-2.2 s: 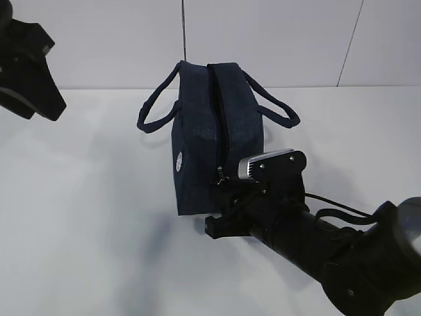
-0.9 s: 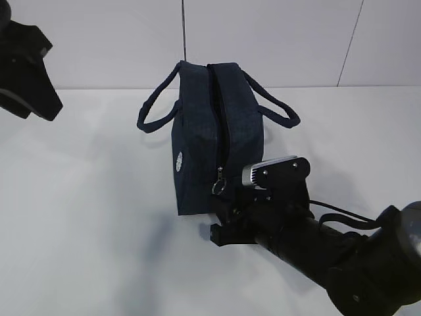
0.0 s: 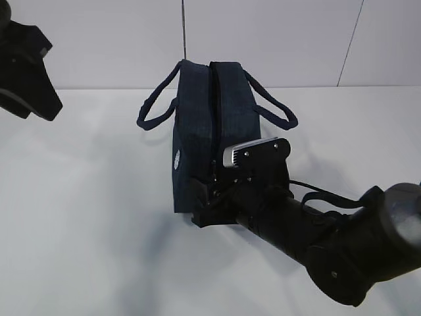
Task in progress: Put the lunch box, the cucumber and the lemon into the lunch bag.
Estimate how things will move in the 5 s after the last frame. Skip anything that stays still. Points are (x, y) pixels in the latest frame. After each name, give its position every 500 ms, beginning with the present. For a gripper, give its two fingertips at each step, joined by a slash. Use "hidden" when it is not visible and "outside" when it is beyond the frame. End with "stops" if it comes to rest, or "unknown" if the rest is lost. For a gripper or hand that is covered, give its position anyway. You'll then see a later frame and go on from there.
navy lunch bag: (216, 136) (216, 136) (216, 136) (216, 136) (216, 136) (215, 135) (214, 134) (213, 132) (210, 133) (202, 134) (204, 132)
robot's left gripper: (33, 111)/(54, 112) (33, 111)/(53, 112) (34, 111)/(53, 112) (35, 111)/(53, 112) (38, 111)/(56, 112) (44, 113)/(63, 113) (43, 146)/(61, 147) (50, 153)/(67, 155) (79, 162)/(95, 163) (90, 155)/(105, 157) (101, 156)/(116, 158)
robot's right gripper: (194, 184)/(216, 177) (203, 182)/(217, 178) (208, 182)/(217, 180) (212, 183)/(214, 183) (213, 185)/(213, 185) (213, 175)/(213, 175) (211, 181)/(211, 181) (209, 174)/(209, 174) (207, 164)/(207, 164) (196, 136)/(196, 136) (192, 108)/(192, 108)

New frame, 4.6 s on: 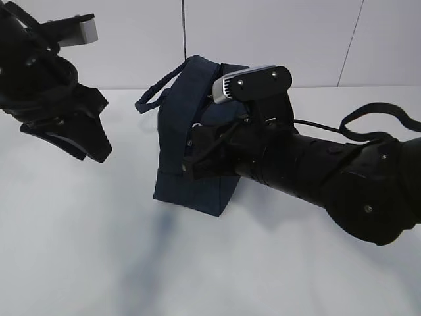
navy lunch bag: (202, 134) (204, 131) (209, 130) (214, 129) (219, 128) (221, 128) (226, 128) (231, 129) (234, 130) (234, 132) (234, 135)
robot's left gripper: (91, 153)/(106, 155) (105, 156)/(119, 159) (127, 130)/(145, 137) (160, 127)/(178, 138) (175, 124)/(193, 135) (194, 123)/(209, 132) (209, 133)/(210, 133) (221, 137)/(221, 137) (225, 138)/(225, 138) (226, 143)/(227, 144) (225, 154)/(225, 154)
robot's right gripper: (196, 136)/(196, 136) (193, 104)/(193, 104) (213, 96)/(213, 96) (219, 92)/(219, 92) (228, 90)/(228, 90) (232, 89)/(232, 89) (231, 79)/(231, 79) (247, 61)/(247, 61) (251, 60)/(251, 60) (244, 39)/(244, 39) (239, 38)/(239, 38)

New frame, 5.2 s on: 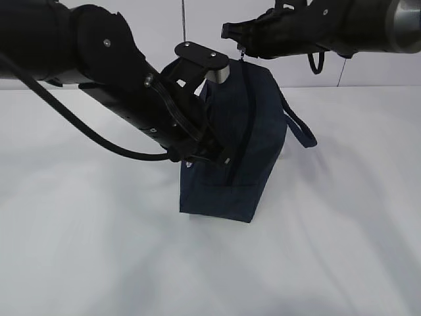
navy lunch bag: (234, 138) (230, 149) (230, 154) (230, 155) (230, 155) (221, 159) (216, 159) (212, 165) (209, 168) stops
robot's left gripper: (223, 158)/(223, 158) (209, 172)/(209, 172) (204, 175)/(208, 178) (197, 94)/(221, 101) (204, 77)/(235, 78) (225, 103)/(232, 103) (226, 107)/(226, 107) (227, 113)/(227, 113) (226, 111)/(226, 111) stops
robot's right gripper: (243, 45)/(243, 45) (251, 63)/(251, 63) (251, 67)/(251, 67) (251, 68)/(251, 68) (250, 67)/(250, 67) (250, 67)/(250, 67) (248, 78)/(248, 78) (245, 84)/(245, 84) (243, 101)/(243, 101) (239, 96)/(239, 96) (238, 104)/(238, 104)

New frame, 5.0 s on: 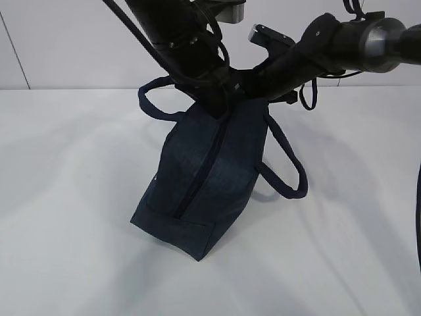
navy lunch bag: (205, 169) (205, 169) (206, 170) (206, 170) (205, 169) (204, 169) (186, 166) (182, 165) stops
robot's left gripper: (223, 112)/(223, 112) (224, 116)/(224, 116) (226, 117)/(226, 117) (227, 118)/(227, 118) (226, 120)/(227, 121) (203, 105)/(219, 111) (144, 63)/(164, 67) (85, 21)/(111, 26) outside/(26, 6) outside outside
robot's right gripper: (238, 104)/(238, 104) (238, 106)/(238, 106) (239, 111)/(239, 111) (237, 102)/(238, 102) (239, 88)/(258, 89) (264, 66)/(288, 63) (298, 60)/(325, 52) (309, 19)/(339, 15) (376, 9)/(411, 5) outside outside

